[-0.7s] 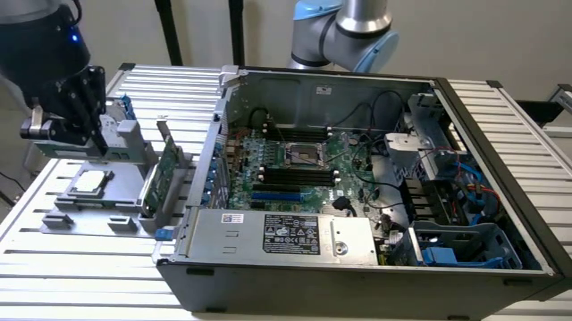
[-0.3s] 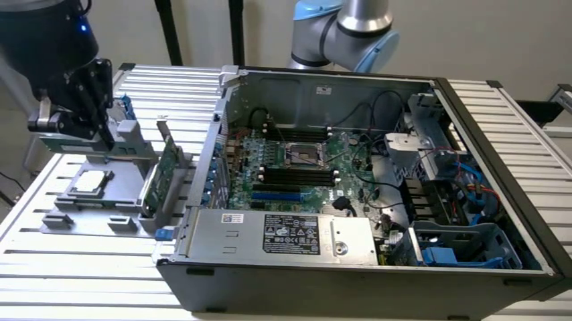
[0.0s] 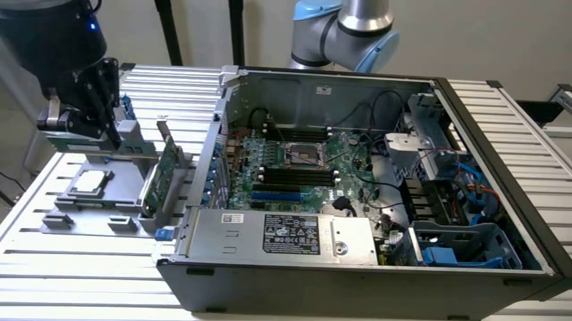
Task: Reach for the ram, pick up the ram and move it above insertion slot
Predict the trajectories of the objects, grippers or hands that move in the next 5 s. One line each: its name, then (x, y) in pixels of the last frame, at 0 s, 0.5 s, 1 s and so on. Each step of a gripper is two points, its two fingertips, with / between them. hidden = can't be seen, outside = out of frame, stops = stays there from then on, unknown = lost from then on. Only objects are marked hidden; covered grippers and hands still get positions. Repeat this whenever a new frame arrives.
green RAM stick: (105, 146) (117, 146) (129, 145) (142, 145) (155, 144) (168, 144) (181, 144) (195, 144) (209, 144) (224, 144) (237, 143)
black robot gripper: (115, 147)/(118, 142) (127, 147)/(130, 141) (139, 146)/(142, 141) (151, 146)/(154, 141) (164, 146)/(166, 140) (176, 145)/(178, 140) (189, 145)/(191, 140) (203, 145)/(204, 140) (217, 145)/(218, 140) (231, 145)/(232, 140) (245, 145)/(246, 139)

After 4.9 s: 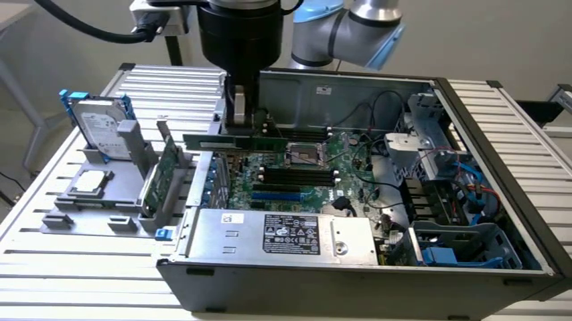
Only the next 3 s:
green RAM stick: (235, 144) (247, 139) (260, 135) (272, 131) (284, 127) (290, 120) (296, 113)
black robot gripper: (242, 145)/(243, 140) (255, 141)/(256, 136) (268, 137)/(269, 132) (281, 133)/(282, 128) (294, 129)/(295, 124) (299, 123)/(300, 117) (304, 116)/(305, 111)

